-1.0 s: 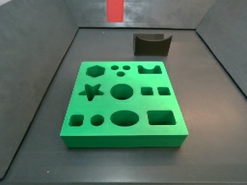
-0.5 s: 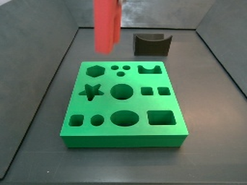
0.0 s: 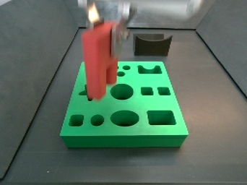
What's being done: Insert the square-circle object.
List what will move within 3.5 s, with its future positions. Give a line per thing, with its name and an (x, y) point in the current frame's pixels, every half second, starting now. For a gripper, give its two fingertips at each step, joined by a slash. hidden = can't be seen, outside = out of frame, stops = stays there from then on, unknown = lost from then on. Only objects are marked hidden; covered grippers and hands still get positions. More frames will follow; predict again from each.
red square-circle peg: (100, 58) (98, 76) (94, 83) (90, 87) (82, 97) (84, 108) (84, 115) (91, 117)
green shape-sorting board: (124, 102) (124, 102) (124, 102) (124, 102) (124, 102) (124, 103) (124, 103) (130, 102)
gripper: (117, 56)/(96, 49) (111, 82)/(96, 70) (105, 88)/(99, 73) (93, 99)/(95, 82) (80, 106)/(85, 89) (86, 113)/(91, 97) (85, 120)/(89, 104) (95, 124)/(98, 107)

